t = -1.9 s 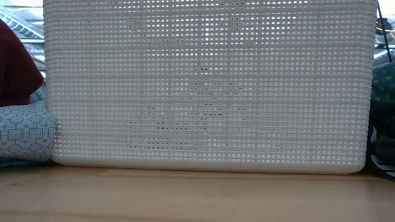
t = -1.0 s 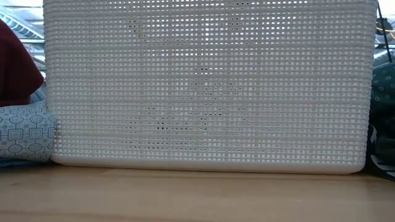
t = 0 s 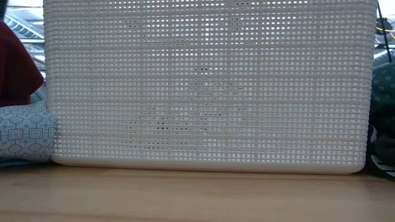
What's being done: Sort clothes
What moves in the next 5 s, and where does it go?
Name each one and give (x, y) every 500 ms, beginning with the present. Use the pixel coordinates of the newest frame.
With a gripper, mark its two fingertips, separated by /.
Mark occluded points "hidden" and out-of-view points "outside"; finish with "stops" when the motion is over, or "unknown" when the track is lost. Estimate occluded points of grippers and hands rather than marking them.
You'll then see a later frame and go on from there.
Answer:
white laundry basket: (210, 40) (210, 40) (210, 40) (210, 40) (210, 40) (210, 40) (209, 46) (208, 61) (209, 75) (211, 85) (211, 85)
right gripper: outside outside outside outside (232, 39)/(237, 36) (232, 53)/(238, 51) (229, 65)/(235, 63) (224, 68)/(231, 66) (223, 65)/(230, 65) (219, 51)/(228, 51) (217, 47)/(223, 45)

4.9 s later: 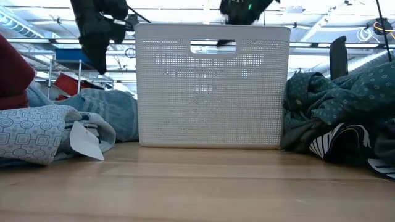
maroon garment: (4, 70) (4, 70) (4, 70) (3, 71) (2, 74) hidden hidden hidden hidden (49, 1) hidden
red garment: (6, 102) (6, 102) (6, 102) (6, 102) (4, 97) (1, 83) (0, 81) (0, 81) hidden hidden hidden
right gripper: (217, 47)/(223, 45) outside outside (227, 25)/(233, 24) (233, 20)/(239, 19) (235, 10)/(239, 9) (253, 18)/(259, 18) (264, 13)/(268, 13) outside outside outside

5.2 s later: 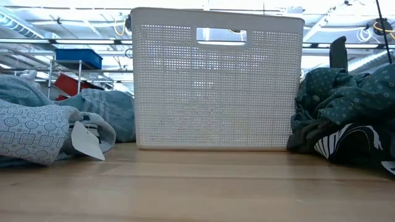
maroon garment: hidden hidden hidden (188, 2) (200, 26) (214, 56) (224, 83) (226, 105) (227, 118) stops
right gripper: outside outside outside outside outside outside (223, 48)/(230, 49) (221, 27)/(227, 27) (219, 14)/(225, 14) outside outside

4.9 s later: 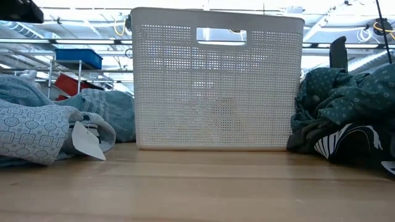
red garment: hidden hidden hidden hidden (7, 14) (7, 10) (19, 53) (29, 104) stops
light blue patterned shirt: (41, 132) (41, 132) (41, 132) (41, 114) (41, 96) (40, 93) (40, 112) (41, 136) stops

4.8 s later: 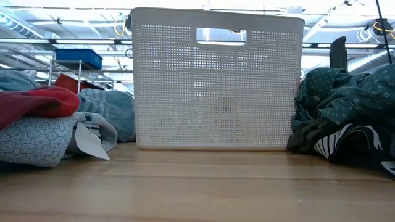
red garment: (28, 106) (28, 106) (27, 106) (23, 107) (57, 49) hidden (173, 0) hidden (175, 7) hidden (211, 6)
left gripper: outside outside outside outside outside outside outside outside outside (102, 24)/(107, 22) (136, 29)/(141, 25)

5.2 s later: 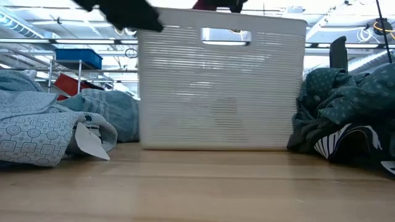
white laundry basket: (220, 80) (229, 83) (229, 85) (230, 85) (232, 86) (227, 87) (220, 88) (213, 89) stops
red garment: (211, 6) (224, 24) (227, 33) (227, 33) (227, 34) (226, 52) (225, 74) (223, 96) (223, 112) stops
left gripper: (159, 32)/(164, 27) (173, 46)/(177, 38) (151, 47)/(156, 41) (168, 32)/(173, 29) (190, 50)/(195, 45) (179, 46)/(183, 40) (164, 36)/(168, 28) (148, 26)/(153, 16) (96, 14)/(100, 10) (77, 21)/(81, 19) (37, 43)/(44, 41)
right gripper: (231, 12)/(238, 14) (229, 30)/(236, 31) (231, 36)/(237, 38) (231, 36)/(237, 38) (231, 37)/(237, 39) (227, 42)/(232, 45) (221, 48)/(226, 52) (216, 54)/(220, 59) (220, 34)/(234, 38) (238, 15)/(257, 16) (264, 5)/(268, 6)

